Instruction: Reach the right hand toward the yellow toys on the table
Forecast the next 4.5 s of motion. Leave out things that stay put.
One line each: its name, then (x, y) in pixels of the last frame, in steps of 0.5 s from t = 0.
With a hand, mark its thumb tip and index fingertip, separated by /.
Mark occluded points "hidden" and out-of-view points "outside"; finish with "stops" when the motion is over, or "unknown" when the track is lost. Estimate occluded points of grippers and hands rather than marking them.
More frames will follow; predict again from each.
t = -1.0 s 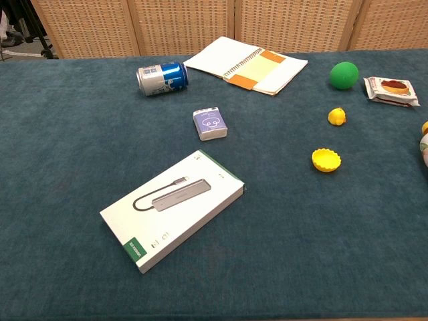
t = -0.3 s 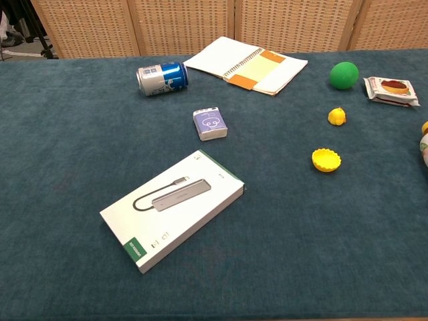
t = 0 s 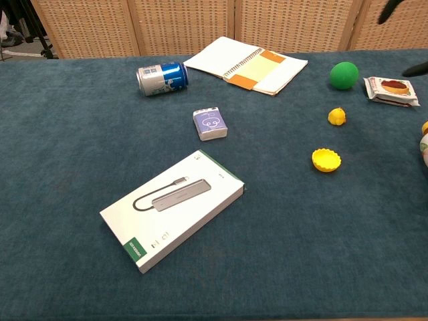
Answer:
small yellow toy duck: (337, 116) (337, 116) (337, 116) (336, 117) (324, 111) (316, 127) (318, 145) (322, 154) (325, 156) (325, 157)
right robot hand: (403, 74)/(380, 23) (358, 112)/(345, 82) (347, 122)/(340, 103) (339, 124)/(335, 109) (327, 118)/(322, 102) (322, 136)/(313, 117) (324, 154)/(315, 136) (328, 162)/(317, 144) (334, 153)/(316, 135) (338, 139)/(315, 120)

